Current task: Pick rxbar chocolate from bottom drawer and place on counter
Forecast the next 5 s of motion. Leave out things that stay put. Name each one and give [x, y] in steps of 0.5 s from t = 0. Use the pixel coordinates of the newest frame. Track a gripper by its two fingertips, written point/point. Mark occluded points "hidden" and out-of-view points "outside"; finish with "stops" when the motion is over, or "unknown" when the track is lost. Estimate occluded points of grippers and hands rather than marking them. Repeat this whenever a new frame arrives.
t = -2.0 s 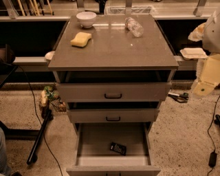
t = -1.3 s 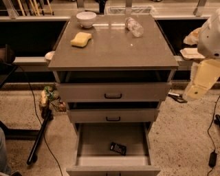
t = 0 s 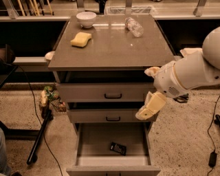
robot gripper: [137, 117]/[145, 71] [140, 123]/[146, 79] [142, 129]/[146, 86] [144, 135]/[147, 94] [146, 142]/[149, 104] [146, 145]/[149, 109] [145, 146]/[148, 112] [144, 148]/[145, 115] [142, 149]/[143, 118] [139, 150]/[140, 119] [136, 151]/[138, 120]

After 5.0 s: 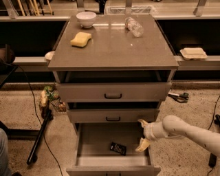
robot gripper: [136, 151]/[138, 120] [130, 151]/[134, 122] [124, 152]/[130, 124] [122, 154]/[128, 128] [117, 158]/[123, 132] [114, 160]/[119, 135] [113, 161]/[118, 136] [113, 161]/[118, 137] [114, 161]/[118, 137] [113, 157]/[116, 140] [114, 154]/[116, 142]

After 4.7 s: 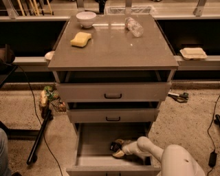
black chocolate RXBAR: [118, 149] [120, 149] [121, 149] [121, 146] [121, 145] [120, 144] [119, 141] [117, 141] [120, 141] [125, 139] [128, 137]
robot gripper: [113, 155]/[115, 141] [114, 154]/[116, 142] [115, 153]/[116, 144] [115, 150]/[116, 141] [115, 149]/[115, 140] [114, 148]/[115, 138] [113, 147]/[113, 136] [112, 147]/[110, 136] [116, 148]/[113, 136] [120, 148]/[116, 136] [124, 146]/[118, 133]

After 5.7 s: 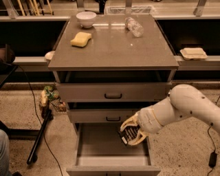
black chocolate RXBAR: [132, 133] [128, 114] [125, 108] [129, 88] [133, 74] [137, 63] [142, 54] [146, 43] [145, 39] [142, 37] [141, 38]
robot gripper: [129, 144]/[121, 130] [125, 125]/[117, 111] [123, 119]/[115, 105] [126, 100]/[118, 86] [128, 85]/[121, 70] [130, 73]/[124, 59] [133, 62]/[130, 47] [136, 50]/[135, 35] [135, 43]/[135, 30] [133, 40]/[134, 28] [132, 40]/[134, 29]

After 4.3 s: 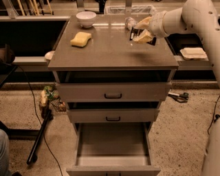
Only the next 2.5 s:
black chocolate RXBAR: [143, 36] [141, 37] [140, 39] [139, 40] [138, 43] [138, 45]
robot gripper: [133, 40]/[134, 27] [132, 40]/[134, 29] [131, 41]/[133, 30] [130, 42]/[134, 29] [131, 45]/[138, 24] [131, 48]/[140, 20]

